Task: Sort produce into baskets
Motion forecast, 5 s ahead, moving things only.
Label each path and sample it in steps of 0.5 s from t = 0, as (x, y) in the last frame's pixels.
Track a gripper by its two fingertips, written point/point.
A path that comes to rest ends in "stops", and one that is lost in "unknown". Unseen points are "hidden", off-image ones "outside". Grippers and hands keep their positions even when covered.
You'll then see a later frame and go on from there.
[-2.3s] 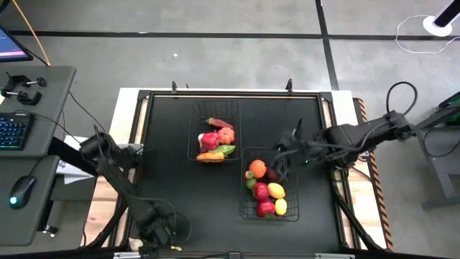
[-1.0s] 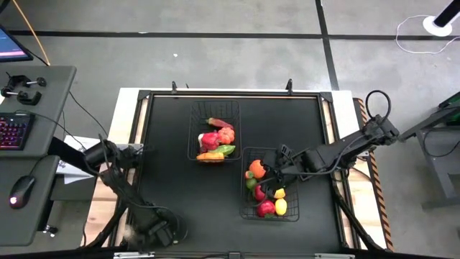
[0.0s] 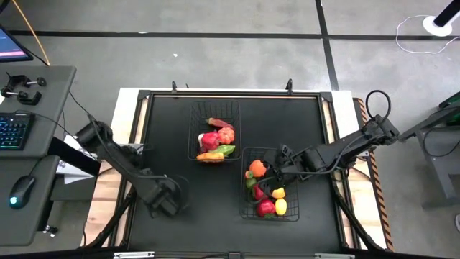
white garlic bulb: hidden hidden (146, 193) (147, 193) hidden (193, 153) (200, 152) stops
left gripper: (150, 199)/(157, 206) (144, 189)/(151, 197) (144, 189)/(150, 197) (146, 190)/(153, 198) (158, 187)/(167, 189) (189, 157)/(200, 148) (196, 147)/(208, 141) (194, 136)/(195, 134) (189, 140)/(189, 139) (184, 145)/(184, 143) (182, 147)/(182, 145)
right gripper: (254, 181)/(265, 199) (253, 181)/(264, 198) (252, 181)/(263, 198) (252, 181)/(263, 198) (252, 181)/(263, 198) (250, 180)/(261, 196) (255, 179)/(265, 196) (275, 194)/(278, 209) (292, 199)/(295, 209) (309, 204)/(311, 209) (313, 191)/(315, 193)

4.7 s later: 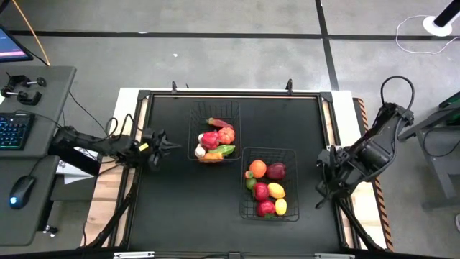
right gripper: (316, 206)/(318, 209) (311, 181)/(313, 183) (307, 156)/(308, 157) (302, 142)/(302, 144) (294, 147)/(294, 150) (288, 145)/(288, 147) (288, 143)/(288, 144) stops

